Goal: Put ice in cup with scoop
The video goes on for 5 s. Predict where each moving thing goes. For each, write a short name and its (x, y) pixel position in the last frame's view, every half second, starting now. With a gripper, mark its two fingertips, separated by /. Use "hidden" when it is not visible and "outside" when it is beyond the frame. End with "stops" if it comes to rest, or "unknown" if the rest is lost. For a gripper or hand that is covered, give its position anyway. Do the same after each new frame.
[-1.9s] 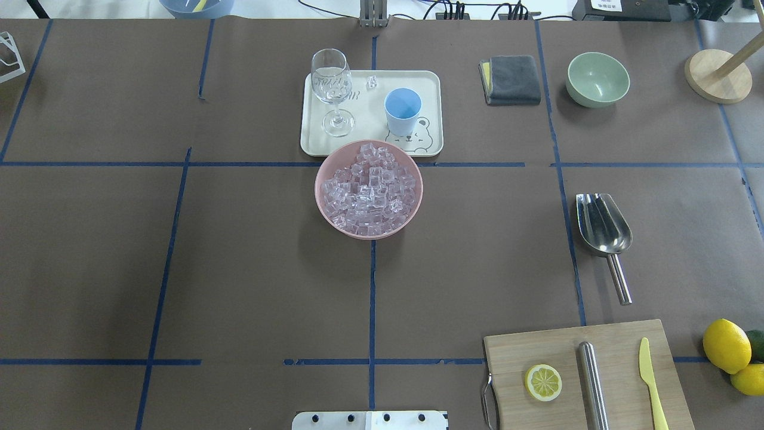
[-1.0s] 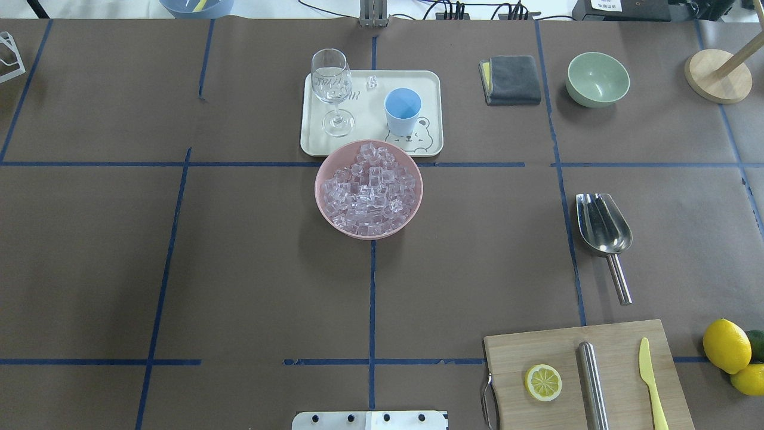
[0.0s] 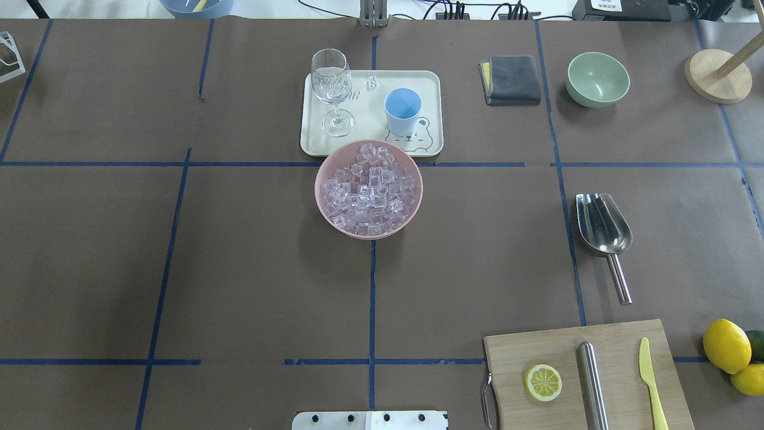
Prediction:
robot's left gripper: outside outside outside outside (30, 79)/(52, 110) (188, 140)/(197, 177) (251, 166)/(253, 205) (274, 159)/(274, 199) (298, 174)/(299, 213) (316, 192)/(316, 232) (318, 190)/(318, 230)
robot's right gripper: outside outside outside outside outside outside (761, 157)/outside (761, 157)/outside (745, 158)/outside (699, 171)/(744, 162) (653, 202)/(700, 199)

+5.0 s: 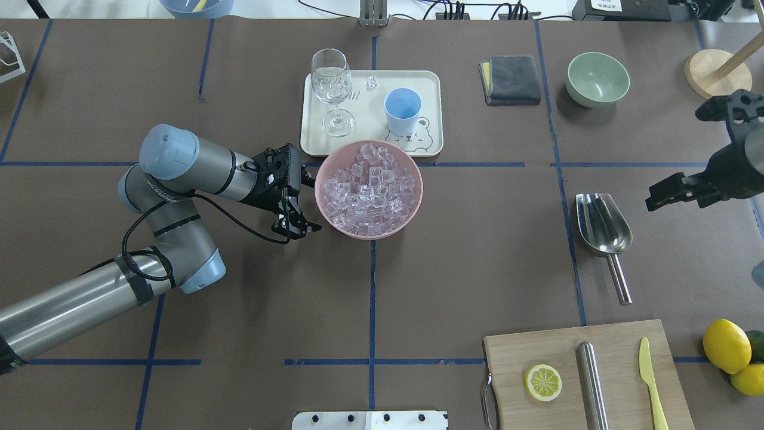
metal scoop: (606, 237) (606, 237) (606, 237) (606, 236) (604, 231) (571, 215) (534, 199) (500, 188) (474, 200) (447, 205) (430, 204)
robot's right gripper: (649, 206)/(697, 203) (612, 250)/(658, 250) (598, 276)/(639, 275) (596, 287)/(619, 285) (604, 283)/(614, 282) (593, 267)/(604, 266) (555, 244)/(564, 238) (528, 236)/(537, 228) (511, 244)/(519, 236) (492, 242)/(499, 232) (474, 234)/(480, 224)

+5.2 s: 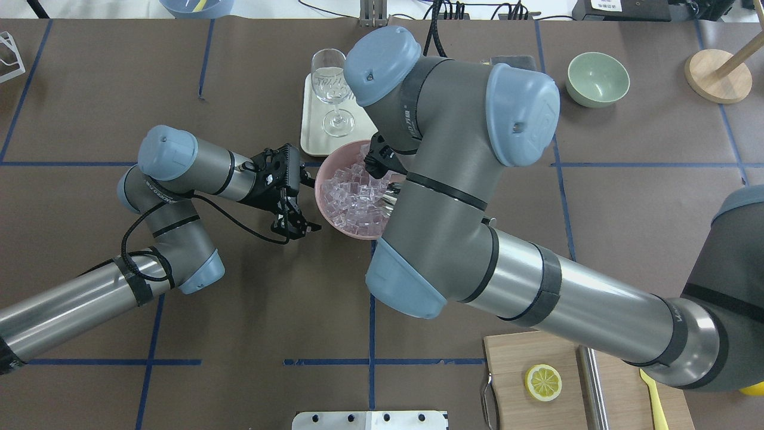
metal scoop: (424, 203) hidden hidden hidden hidden hidden (378, 202) (384, 203) (397, 185) (413, 152) (433, 124)
robot's right gripper: (468, 232)/(475, 221) (462, 229)/(468, 218) (453, 230)/(459, 220) (438, 230)/(445, 220) (428, 230)/(435, 220) (422, 231)/(427, 221) (422, 230)/(427, 221) (436, 233)/(442, 224) (442, 225)/(448, 216) (462, 198)/(469, 189) (480, 166)/(488, 158)

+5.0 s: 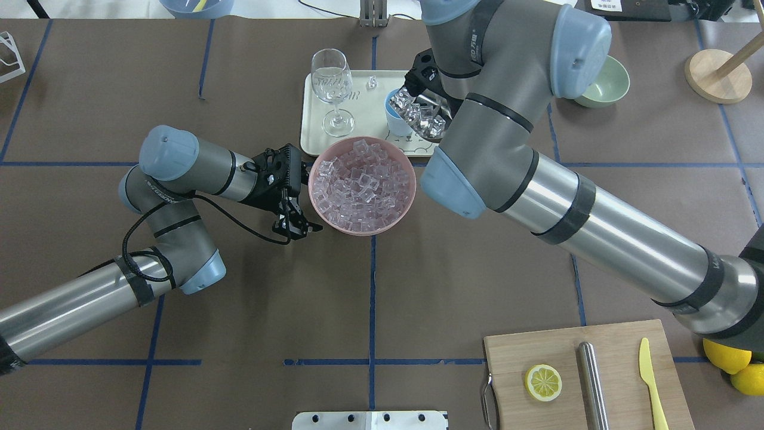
metal scoop: (434, 122) hidden hidden hidden hidden hidden hidden (523, 81) (585, 119) (610, 167) (613, 206)
robot's right gripper: (481, 164)/(489, 155) (502, 150)/(508, 141) (509, 147)/(516, 138) (511, 146)/(518, 137) (510, 145)/(517, 135) (509, 144)/(516, 134) (513, 125)/(522, 117) (544, 129)/(556, 124) (597, 185)/(611, 183) (610, 231)/(622, 230) (613, 270)/(625, 270)

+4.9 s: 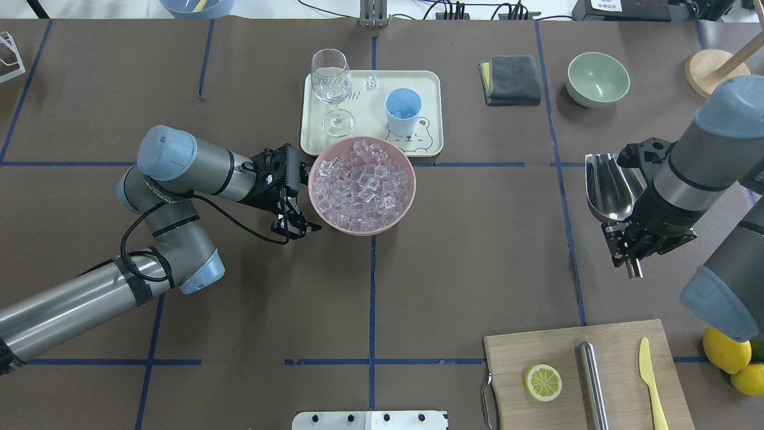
metal scoop: (614, 202) (608, 224) (603, 236) (599, 241) stops
robot's left gripper: (318, 190)/(318, 229) (318, 190)/(318, 229) (318, 190)/(318, 229) (318, 190)/(318, 229) (318, 189)/(318, 229) (318, 190)/(318, 229) (317, 190)/(317, 229) (311, 186)/(311, 226) (281, 166)/(282, 206) (224, 136)/(229, 176) (114, 87)/(131, 121)
robot's right gripper: (614, 263)/(626, 263) (605, 284)/(616, 284) (600, 294)/(611, 294) (596, 299)/(606, 299) (591, 299)/(614, 299) (584, 294)/(616, 295) (587, 245)/(635, 247) (634, 196)/(681, 189) (742, 172)/outside outside outside

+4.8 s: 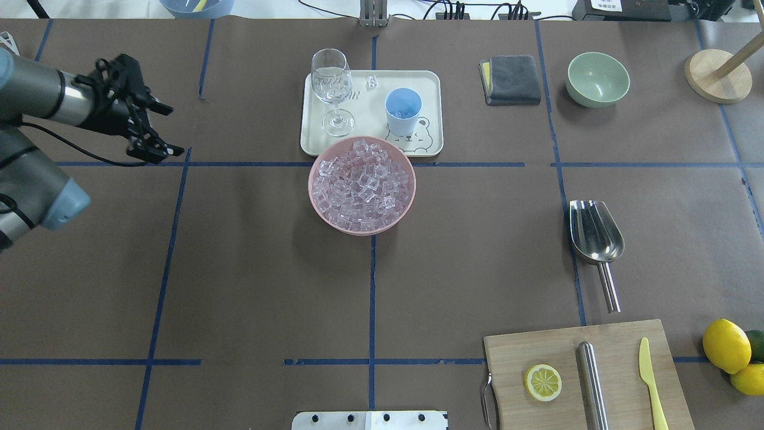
robot's left gripper: (172, 115)/(182, 153) (29, 58)/(58, 89) outside outside outside stops

